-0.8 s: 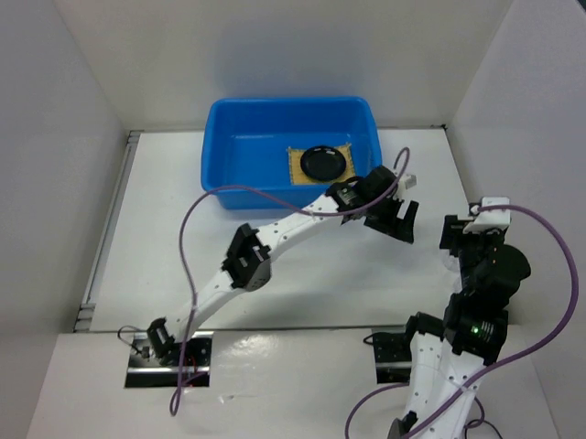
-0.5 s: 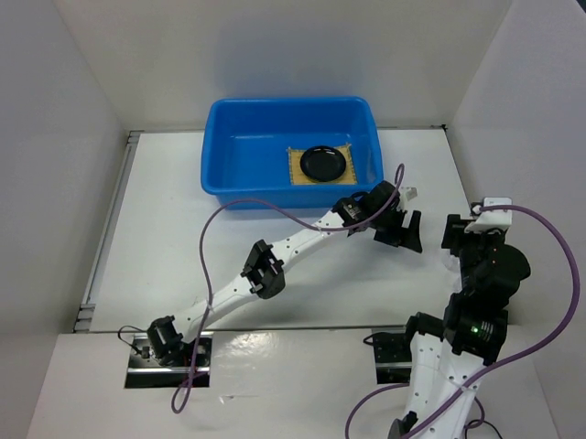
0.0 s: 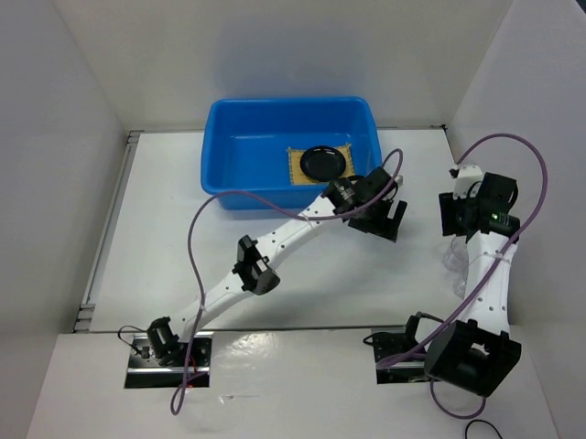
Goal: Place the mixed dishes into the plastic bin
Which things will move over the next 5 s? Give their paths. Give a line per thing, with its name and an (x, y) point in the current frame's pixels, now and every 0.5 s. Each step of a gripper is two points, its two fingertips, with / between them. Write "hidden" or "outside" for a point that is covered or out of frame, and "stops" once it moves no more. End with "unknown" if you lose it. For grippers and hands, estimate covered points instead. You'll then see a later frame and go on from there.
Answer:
clear plastic cup: (459, 253) (438, 210) (418, 166) (395, 118) (330, 141) (279, 166) (275, 169) stops
robot's left gripper: (368, 231)/(394, 240) (327, 190)/(359, 201) (256, 202)/(289, 210) (175, 213)/(211, 212) (141, 215)/(178, 203) (133, 218)/(170, 204) (132, 218)/(169, 204) (121, 221)/(157, 205) (136, 215)/(172, 202) (155, 213)/(192, 205) (156, 214)/(192, 205)
robot's right gripper: (444, 225)/(461, 222) (446, 247)/(462, 244) (449, 250)/(449, 250) (395, 129)/(395, 129) (287, 157)/(287, 157) (278, 174)/(278, 174) (267, 182)/(277, 164) (317, 157)/(339, 132) (429, 233)/(461, 223) (447, 271)/(479, 265) (451, 286)/(467, 283)

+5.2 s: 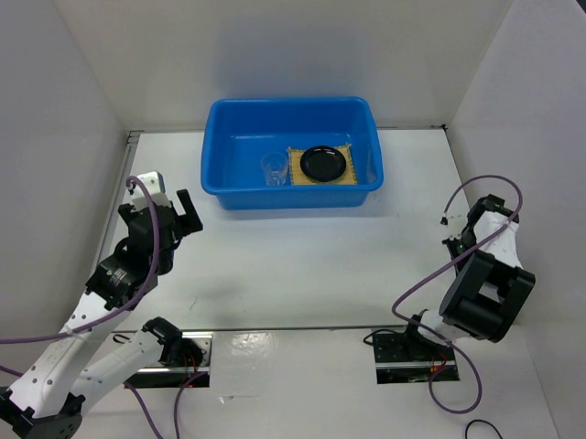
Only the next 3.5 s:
clear plastic cup: hidden (402, 153) (298, 148) (245, 155) (243, 170) stops
robot's right gripper: (459, 283)/(459, 283) (414, 160)/(414, 160) (306, 139)/(306, 139) (244, 163)/(244, 163) (245, 182)/(245, 182) (237, 185)/(240, 166) (252, 124)/(267, 93) (390, 152)/(412, 134)

